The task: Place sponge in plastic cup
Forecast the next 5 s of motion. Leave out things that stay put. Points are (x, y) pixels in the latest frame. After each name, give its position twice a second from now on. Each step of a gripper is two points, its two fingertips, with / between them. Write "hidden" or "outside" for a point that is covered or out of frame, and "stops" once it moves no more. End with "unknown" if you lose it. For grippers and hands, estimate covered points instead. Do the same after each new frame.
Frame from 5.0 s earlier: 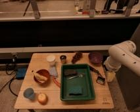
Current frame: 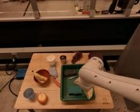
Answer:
robot's right gripper: (88, 97)/(74, 83) (86, 99)/(72, 85) (84, 99)/(70, 87) (81, 99)/(66, 88) (81, 98)/(67, 86) (80, 96)/(67, 84) (79, 95)/(67, 82) (78, 94)/(67, 82) (77, 95)/(67, 83) (77, 96)/(68, 84) (76, 95)/(69, 85)

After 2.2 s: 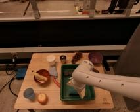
blue sponge: (75, 91) (75, 91) (75, 91) (75, 91) (75, 91) (75, 91) (75, 91) (74, 91) (74, 91) (73, 91) (72, 91)
robot's right gripper: (81, 97)/(67, 85) (79, 95)/(67, 83) (78, 94)/(67, 82) (78, 94)/(67, 82) (77, 95)/(67, 83) (77, 96)/(68, 84) (76, 95)/(69, 85) (75, 94)/(69, 87) (72, 91)/(71, 90) stops

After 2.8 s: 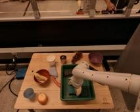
blue sponge: (75, 91) (75, 91) (74, 91) (73, 91) (73, 91) (72, 92) (71, 92) (70, 92) (70, 92) (68, 92) (68, 91)
robot's right gripper: (76, 95)/(69, 85) (76, 95)/(68, 85) (73, 92)/(70, 89) (72, 91)/(71, 90) (71, 91)/(70, 90) (70, 91)/(70, 90) (70, 92)/(69, 91) (69, 92)/(68, 91) (68, 92)/(67, 91) (66, 91)/(65, 90) (67, 90)/(66, 89)

